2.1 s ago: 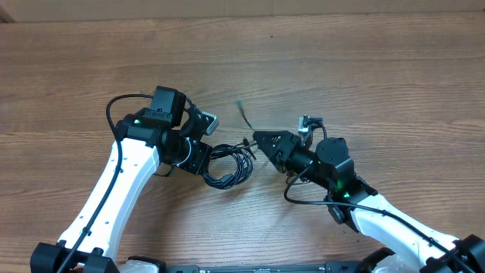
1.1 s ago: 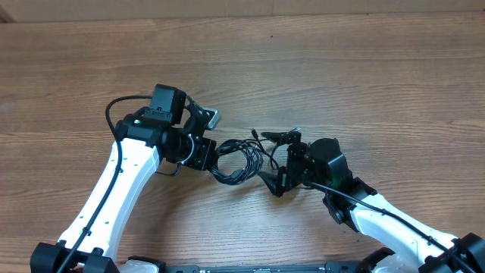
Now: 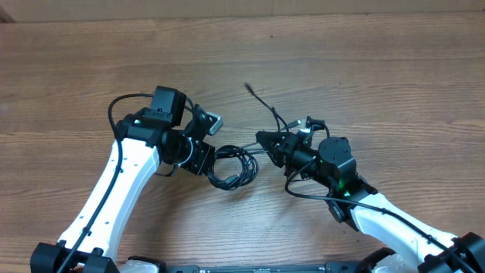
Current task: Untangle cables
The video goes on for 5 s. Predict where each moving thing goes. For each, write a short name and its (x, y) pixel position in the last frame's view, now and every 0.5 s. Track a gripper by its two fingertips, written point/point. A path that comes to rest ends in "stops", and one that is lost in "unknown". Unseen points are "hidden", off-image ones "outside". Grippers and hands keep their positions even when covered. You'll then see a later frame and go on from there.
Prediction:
black cable bundle: (240, 159) (240, 156) (249, 173) (252, 171) (253, 171) (255, 174) (255, 177) (248, 175) (258, 182) (268, 190) (265, 190)
robot's left gripper: (212, 161)/(212, 161) (209, 153)/(213, 152) (213, 153)/(215, 152) (189, 175)/(218, 156) (211, 208)/(238, 182) (236, 212)/(248, 182) (232, 203)/(233, 203) (227, 177)/(227, 177) (244, 179)/(244, 178) (265, 176)/(265, 176) (257, 182)/(257, 182)
robot's right gripper: (259, 136)/(259, 136) (255, 141)/(255, 141) (251, 154)/(251, 154) (261, 150)/(261, 150) (265, 147)/(265, 147) (265, 147)/(265, 147) (263, 150)/(263, 150) (260, 154)/(260, 154) (256, 156)/(256, 156) (265, 160)/(265, 160) (269, 146)/(283, 156)

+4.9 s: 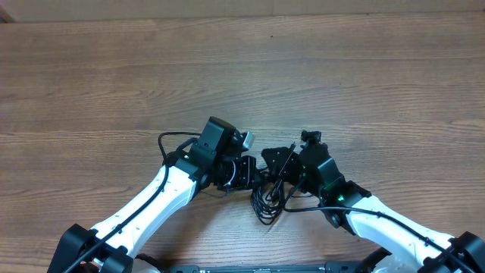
black cable bundle: (269, 194) (248, 174) (246, 172) (246, 172) (246, 172) (243, 168) (240, 164) (244, 171) (254, 188) (259, 193) (259, 192)
robot's left gripper: (263, 181)/(263, 181) (230, 164)/(232, 163) (197, 180)/(227, 163) (206, 175)/(228, 160) (208, 178)/(225, 168) (219, 165)/(219, 165) (207, 165)/(208, 165) (224, 153)/(225, 153) (243, 164)/(244, 165) (250, 170)/(250, 170) (245, 178)/(246, 178)
robot's right gripper: (266, 151)/(276, 158) (278, 144)/(298, 161) (284, 158)/(307, 176) (284, 158)/(308, 175) (284, 158)/(308, 175) (284, 158)/(308, 176) (280, 154)/(304, 170) (271, 166)/(290, 172) (271, 174)/(283, 169) (270, 172)/(272, 170) (274, 166)/(274, 166)

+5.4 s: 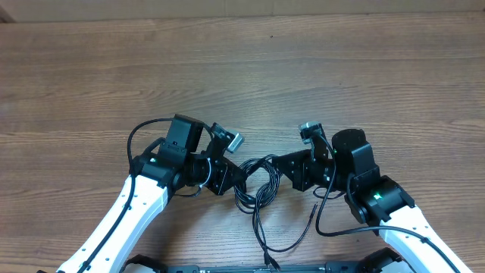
black cable bundle: (260, 192) (259, 185) (258, 177) (263, 174) (267, 173) (262, 171) (239, 170) (237, 170) (240, 168) (253, 169) (261, 173)
robot's left gripper: (243, 177)/(244, 177) (238, 185)/(238, 185) (240, 171)/(241, 171) (247, 165)/(248, 165) (252, 168)/(252, 168) (251, 168)/(251, 168) (219, 165)/(220, 165) (203, 177)/(227, 172) (218, 175)/(220, 174) (243, 167)/(244, 167) (254, 173)/(255, 173)
robot's right gripper: (278, 158)/(278, 158) (299, 141)/(299, 141) (295, 151)/(318, 154) (278, 161)/(298, 160) (270, 153)/(287, 152) (271, 153)/(287, 152) (272, 160)/(292, 161) (271, 160)/(293, 161) (271, 163)/(297, 165) (270, 161)/(295, 162) (269, 153)/(290, 153)

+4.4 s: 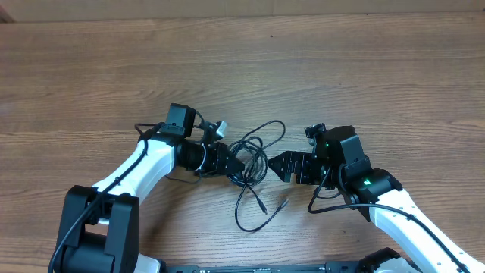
black cable bundle: (251, 168) (260, 172) (265, 177) (270, 176) (277, 165) (274, 157) (258, 161) (253, 166) (259, 170) stops
robot's left gripper: (241, 168)/(242, 168) (252, 172)/(253, 172) (257, 176)/(258, 176) (265, 172)/(266, 172) (271, 171)/(271, 171) (263, 163)/(263, 163) (237, 168)/(238, 168) (230, 177)/(231, 177) (239, 180)/(240, 180) (242, 184)/(243, 184) (238, 182)/(238, 182)
robot's right gripper: (271, 163)/(297, 164) (268, 153)/(290, 153) (268, 149)/(289, 150) (275, 145)/(284, 146) (301, 129)/(305, 130) (340, 127)/(346, 129) (290, 139)/(322, 145) (269, 154)/(290, 174) (262, 145)/(278, 172) (266, 145)/(271, 154) (265, 151)/(265, 151)

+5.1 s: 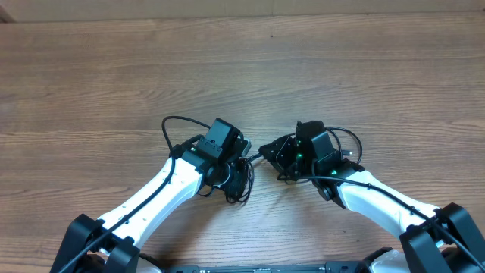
black cable bundle: (257, 171) (261, 171) (258, 170) (270, 176) (272, 173) (279, 171) (281, 171) (282, 172) stops
robot's left gripper: (237, 181)/(238, 182) (243, 181)/(244, 181) (237, 179)/(242, 180) (229, 167)/(247, 170) (227, 171)/(245, 173) (229, 184)/(248, 178) (242, 175)/(251, 169) (250, 178)/(260, 172) (259, 181)/(264, 179) (257, 187)/(257, 187) (245, 183)/(255, 177)
robot's right gripper: (262, 149)/(266, 154) (262, 150)/(265, 154) (261, 154)/(261, 154) (257, 161)/(257, 161) (255, 157)/(255, 157) (266, 154)/(266, 154) (269, 152)/(269, 152) (270, 154)/(270, 154) stops

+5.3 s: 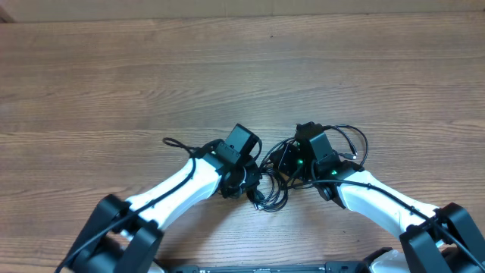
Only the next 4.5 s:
black cable bundle: (282, 175) (283, 174) (284, 172) (273, 165) (267, 158) (258, 152) (255, 153) (254, 154) (256, 154) (259, 155)
robot's left gripper: (248, 186)/(255, 181) (253, 188)/(261, 183) (256, 184)/(256, 184) (239, 165)/(239, 165) (230, 161)/(230, 161) (227, 161)/(227, 161) (213, 162)/(214, 161) (196, 155)/(212, 144) (230, 158)/(244, 153) (229, 162)/(239, 157)
robot's right gripper: (273, 157)/(274, 157) (274, 157)/(274, 157) (274, 157)/(274, 157) (274, 165)/(281, 169) (270, 166)/(287, 175) (271, 165)/(289, 175) stops

